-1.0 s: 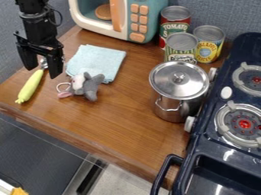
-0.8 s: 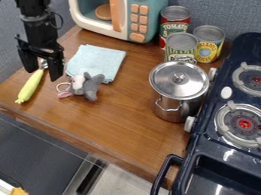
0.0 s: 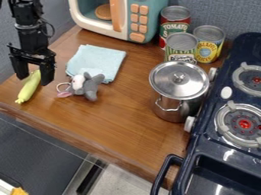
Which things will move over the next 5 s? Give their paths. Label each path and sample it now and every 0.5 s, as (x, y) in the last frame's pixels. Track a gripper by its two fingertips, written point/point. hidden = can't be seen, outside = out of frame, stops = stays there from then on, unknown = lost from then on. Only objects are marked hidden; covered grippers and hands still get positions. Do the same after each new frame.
spoon with yellow-green handle: (35, 79) (35, 79) (35, 79) (35, 73) (35, 66) (36, 69) (36, 79) (37, 88) (39, 94) (41, 93) (41, 90)
black robot gripper: (23, 78)/(46, 84) (22, 82)/(41, 86) (24, 85)/(35, 88) (24, 79)/(36, 82) (24, 72)/(37, 75) (24, 73)/(37, 78) (24, 79)/(37, 85) (24, 85)/(37, 93) (25, 89)/(38, 99) (27, 90)/(39, 99) (28, 88)/(41, 96)

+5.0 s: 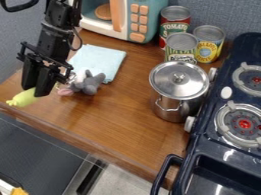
spoon with yellow-green handle: (41, 90) (43, 87) (41, 78) (45, 88) (61, 105) (67, 111) (63, 101) (54, 86) (51, 78) (62, 87) (62, 86)
grey plush mouse: (83, 83) (84, 83) (84, 85) (84, 85) (108, 92) (115, 97) stops
black robot gripper: (28, 88)/(41, 96) (30, 85)/(44, 92) (28, 77)/(42, 83) (32, 86)/(45, 94) (46, 105)/(58, 113) (52, 110)/(63, 119) (49, 101)/(60, 108) (41, 88)/(53, 92) (38, 82)/(49, 85) (49, 92)/(60, 96) (49, 93)/(62, 96)

